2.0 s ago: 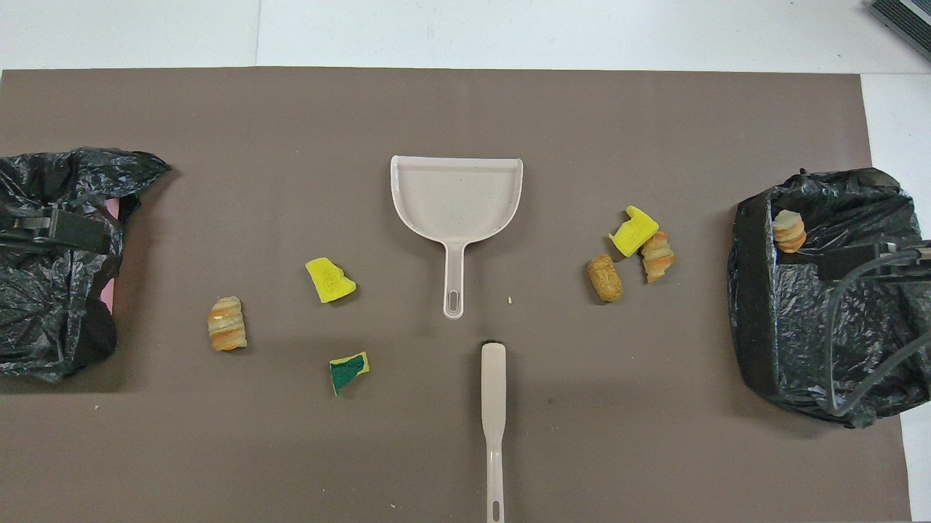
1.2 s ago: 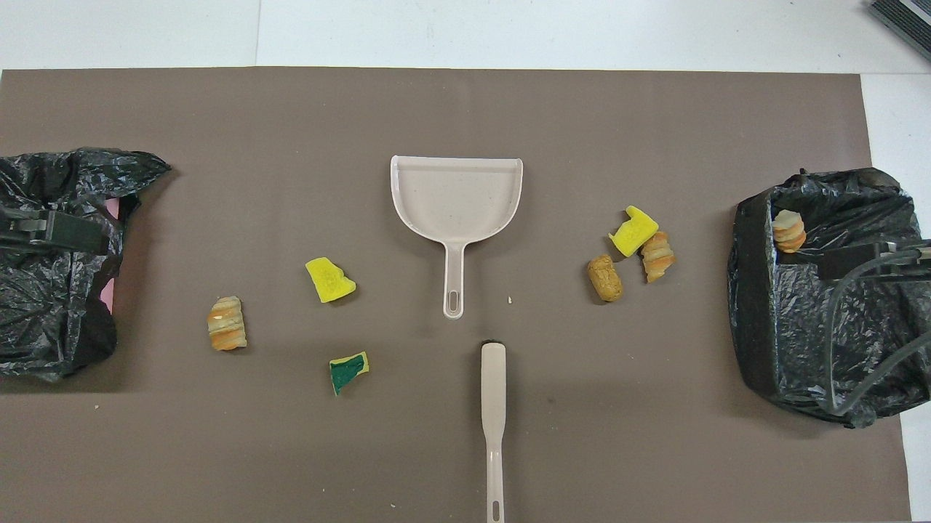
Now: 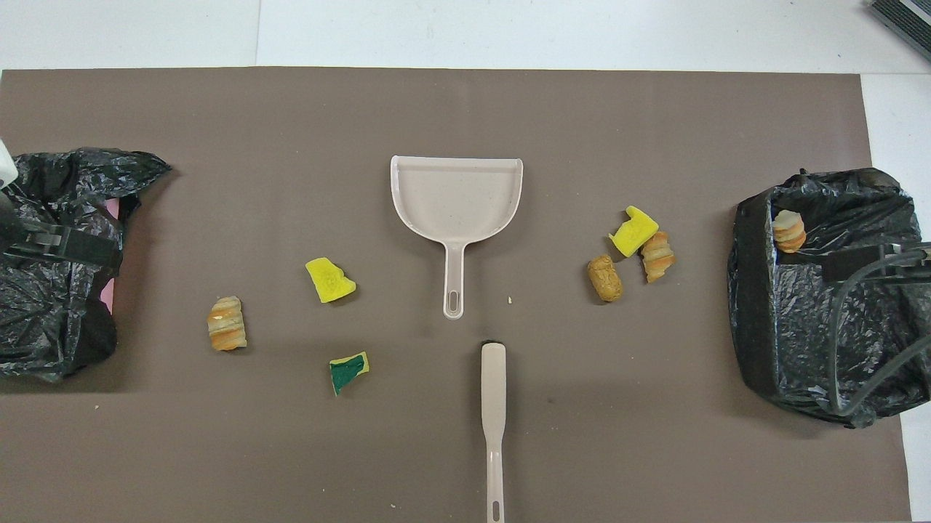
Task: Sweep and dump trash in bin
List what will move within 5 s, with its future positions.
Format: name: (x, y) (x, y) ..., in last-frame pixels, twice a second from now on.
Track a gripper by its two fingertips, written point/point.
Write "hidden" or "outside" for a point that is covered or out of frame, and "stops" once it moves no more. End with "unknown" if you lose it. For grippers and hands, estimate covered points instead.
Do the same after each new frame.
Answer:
beige hand brush: (493, 429) (493, 429) (493, 429) (493, 429) (493, 429) (493, 429) (493, 429) (493, 429) (484, 423) (434, 403) (357, 360)
robot's left gripper: (118, 262)/(43, 248) (161, 292)/(97, 278) (230, 326)/(172, 307) (329, 343)/(271, 327) (431, 380)/(374, 369) (495, 423)/(438, 415) (519, 464)/(463, 452) (510, 465)/(465, 455) (493, 456)/(478, 453) (446, 436)/(430, 435) (383, 387)/(367, 390)
robot's right gripper: (917, 270)/(830, 271) (918, 272)/(831, 272) (917, 276)/(831, 275) (917, 278)/(831, 277) (917, 279)/(831, 279) (917, 281)/(832, 280) (917, 281)/(832, 280) (917, 281)/(832, 280) (917, 282)/(832, 281) (916, 282)/(831, 281) (838, 276)/(754, 281)

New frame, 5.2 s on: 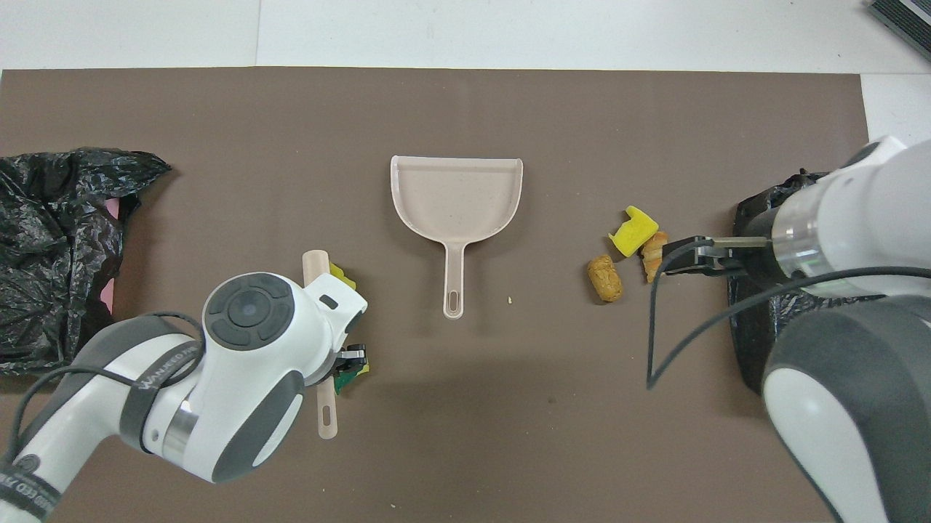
beige dustpan: (457, 215) (457, 215) (457, 215) (457, 215) (457, 215) (460, 214) (458, 203) (509, 237) (490, 324) (495, 350) (490, 353)
beige hand brush: (321, 340) (248, 327) (177, 321) (197, 336) (236, 350) (298, 365) (321, 371) (290, 351) (295, 365) (328, 388) (348, 400)
striped croissant piece: hidden hidden (227, 324) (245, 325) (274, 330) (334, 344) (355, 350) (355, 350) (355, 350) (362, 349) (372, 351)
yellow sponge piece: (330, 280) (330, 280) (330, 280) (330, 280) (330, 280) (333, 281) (354, 282) stops
green and yellow sponge piece: (348, 370) (348, 370) (348, 370) (348, 370) (350, 372) (365, 379) (384, 388) (384, 388) (384, 388) (387, 389) (394, 392)
robot's left gripper: (337, 368)/(321, 370) (253, 345)/(237, 346) (181, 348)/(165, 348) (193, 370)/(178, 370) (251, 376)/(235, 376) (317, 394)/(302, 394) (324, 389)/(309, 390) (289, 377)/(273, 379) (326, 402)/(311, 406) (359, 423)/(344, 425) (371, 427)/(356, 430)
robot's right gripper: (751, 268)/(675, 265) (570, 259)/(508, 255) (488, 272)/(433, 269) (486, 268)/(432, 265) (478, 272)/(444, 271) (472, 272)/(454, 272) (544, 246)/(527, 256) (608, 294)/(602, 313) (562, 336)/(562, 357) (577, 337)/(579, 357) (562, 347)/(561, 366)

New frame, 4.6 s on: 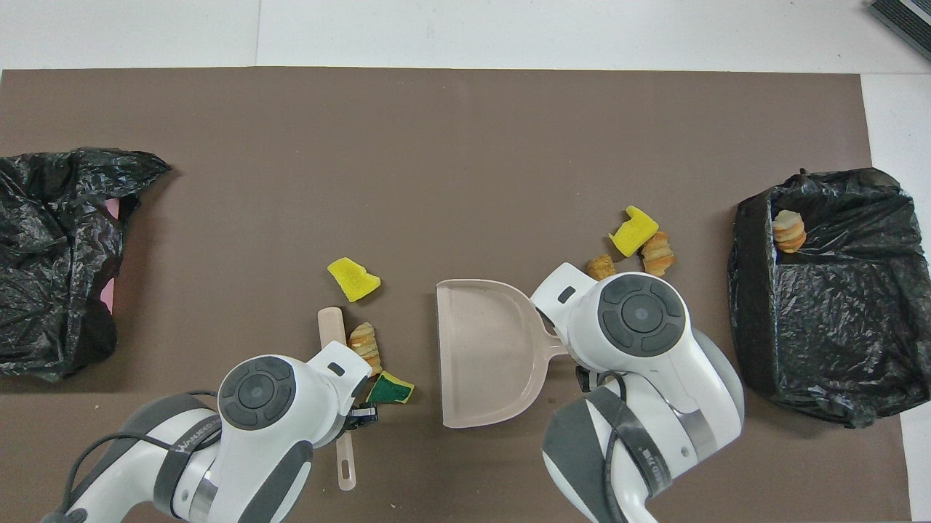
beige dustpan: (499, 350) (487, 354) (487, 356) (487, 356) (487, 353) (482, 350) (480, 349) (480, 349) (480, 349) (481, 346) (554, 314)
beige hand brush: (339, 395) (351, 401) (411, 415) (455, 406) (415, 362) (359, 316) (336, 304) (386, 341) (422, 366) (383, 353) (377, 366)
striped croissant piece: (365, 349) (375, 352) (435, 350) (467, 345) (470, 342) (464, 337) (463, 336) (475, 344) (489, 354) (493, 353) (564, 322)
yellow sponge piece: (354, 279) (354, 279) (354, 279) (354, 279) (354, 279) (354, 279) (371, 286) (440, 304) (482, 312) (480, 307) (549, 270)
green and yellow sponge piece: (388, 389) (396, 393) (439, 394) (486, 388) (481, 386) (467, 383) (464, 382) (467, 385) (469, 385) (470, 379) (536, 350)
robot's left gripper: (361, 423)/(346, 426) (381, 430)/(366, 433) (432, 443)/(418, 446) (488, 431)/(474, 436) (436, 386)/(421, 389) (339, 327)/(323, 326) (311, 319)/(297, 315) (375, 366)/(363, 358) (421, 403)/(408, 396) (362, 363)/(347, 361) (380, 388)/(365, 388)
robot's right gripper: (574, 342)/(574, 361) (562, 347)/(561, 366) (563, 348)/(562, 367) (563, 348)/(562, 367) (564, 349)/(562, 368) (556, 358)/(551, 377) (556, 358)/(551, 376) (556, 358)/(551, 376) (556, 358)/(551, 376) (556, 357)/(551, 375) (621, 328)/(615, 348)

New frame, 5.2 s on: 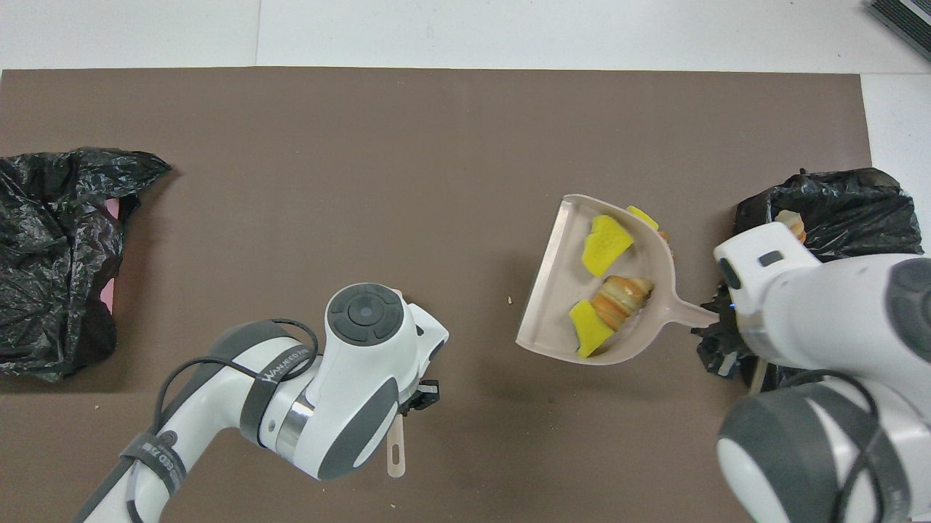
beige dustpan: (611, 289) (708, 271) (893, 313) (912, 326) (919, 330) (927, 319) (902, 307) (725, 264) (516, 226) (439, 197) (438, 193)
beige hand brush: (394, 384) (425, 409) (432, 427) stops
striped croissant piece: (621, 299) (713, 282) (902, 321) (866, 326) (828, 329) (833, 331) hidden (835, 331) stops
yellow sponge piece: (605, 244) (701, 226) (886, 270) (851, 285) (819, 285) (827, 276) (829, 275) hidden (829, 275) stops
green and yellow sponge piece: (589, 328) (679, 309) (871, 348) (846, 366) (836, 375) (845, 369) hidden (847, 368) stops
robot's left gripper: (403, 406)/(388, 407) (443, 455)/(428, 457) (446, 456)/(418, 458) (425, 376)/(371, 392) (338, 298)/(286, 305) (247, 253)/(192, 252) (173, 242)/(112, 237) (116, 238)/(47, 238) (76, 246)/outside (66, 251)/outside (67, 251)/outside
robot's right gripper: (707, 307)/(700, 329) (902, 305)/(894, 326) outside outside outside outside outside (750, 312)/(731, 330) (548, 292)/(528, 299) (451, 254)/(432, 256) (453, 248)/(435, 249)

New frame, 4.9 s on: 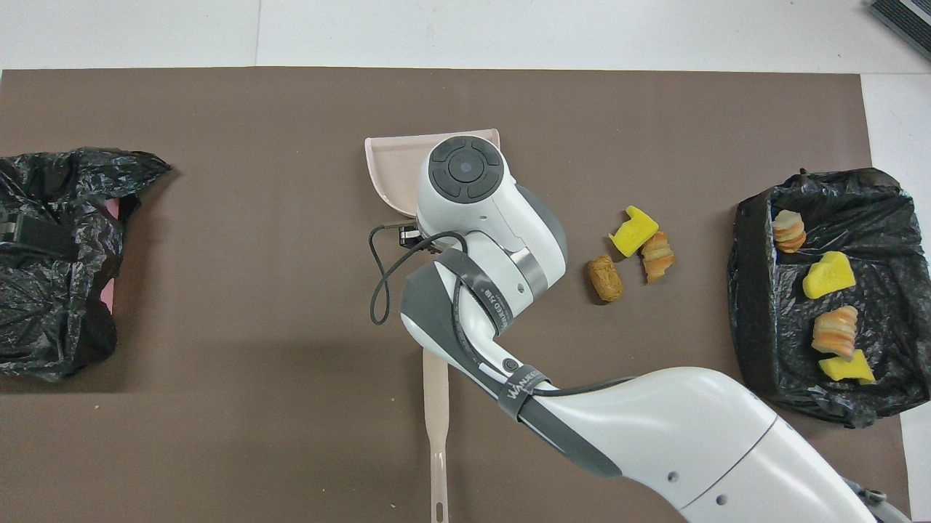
beige dustpan: (438, 192) (439, 196) (439, 196) (439, 196) (439, 196) (439, 196) (439, 196) (439, 196) (439, 196) (440, 191) (427, 166)
beige hand brush: (436, 429) (436, 429) (436, 429) (436, 429) (436, 429) (436, 429) (436, 429) (436, 429) (436, 429) (482, 415) (637, 336)
robot's left gripper: (67, 251)/outside (67, 251)/outside (73, 251)/outside (146, 251)/(68, 244) (256, 248)/(190, 240) (368, 249)/(310, 240) (449, 261)/(393, 259) (475, 255)/(422, 259) (460, 250)/(433, 252) (448, 245)/(430, 246) (404, 216)/(386, 210)
robot's right gripper: (453, 246)/(435, 247) (481, 229)/(435, 232) (512, 237)/(449, 244) (515, 364)/(446, 377) (488, 451)/(425, 463) (469, 476)/(411, 480) (462, 477)/(409, 481) (445, 478)/(429, 479) (458, 481)/(442, 482) (543, 466)/(525, 468) (679, 399)/(660, 401)

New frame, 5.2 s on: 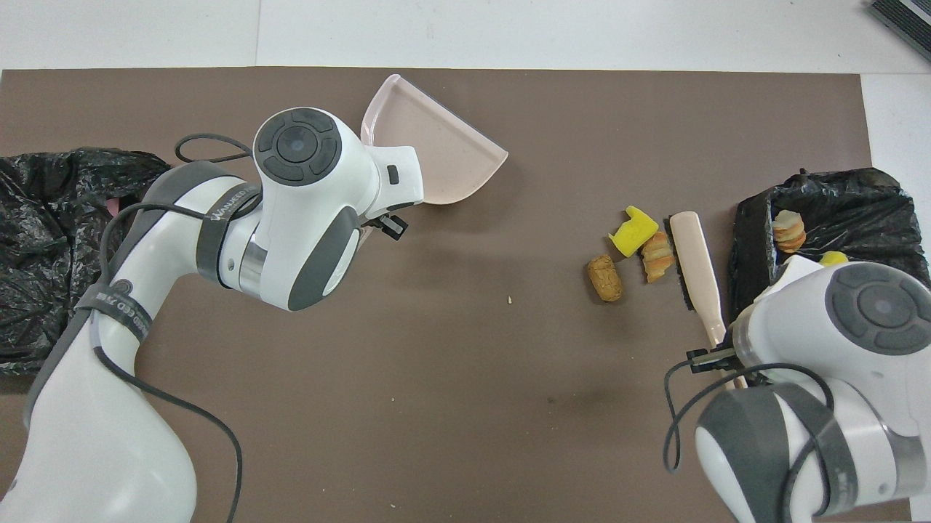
beige dustpan: (420, 155) (415, 197) (414, 251) (454, 310) (456, 310) (457, 307) (458, 307) (458, 307) (459, 305) (449, 290) (423, 259)
beige hand brush: (707, 299) (706, 284) (694, 292) (640, 323) (587, 347) (528, 360) (557, 322) (551, 305) (530, 313) (551, 331) (615, 357)
notched yellow sponge piece: (633, 231) (632, 231) (624, 235) (574, 252) (529, 256) (501, 257) (496, 258) (490, 260) (475, 264) (453, 255) (431, 224)
small croissant piece: (658, 257) (658, 257) (654, 262) (608, 288) (554, 308) (506, 313) (493, 313) (493, 314) (492, 313) (480, 300) (455, 272)
brown bread nugget: (604, 278) (604, 278) (602, 278) (579, 290) (526, 300) (476, 305) (461, 307) (461, 307) (460, 306) (449, 292) (423, 261)
robot's left gripper: (381, 218)/(366, 207) (334, 238)/(328, 220) (349, 287)/(348, 268) (380, 333)/(376, 314) (383, 336)/(378, 317) (385, 335)/(379, 317) (388, 336)/(382, 318) (388, 335)/(383, 318) (388, 335)/(383, 317) (393, 321)/(388, 304) (323, 268)/(319, 249)
robot's right gripper: (730, 356)/(712, 360) (730, 323)/(715, 328) (711, 338)/(696, 343) (667, 361)/(653, 367) (585, 395)/(572, 401) (527, 410)/(514, 415) (593, 368)/(579, 375) (584, 330)/(571, 337) (548, 366)/(534, 371) (593, 369)/(576, 371) (619, 446)/(599, 448)

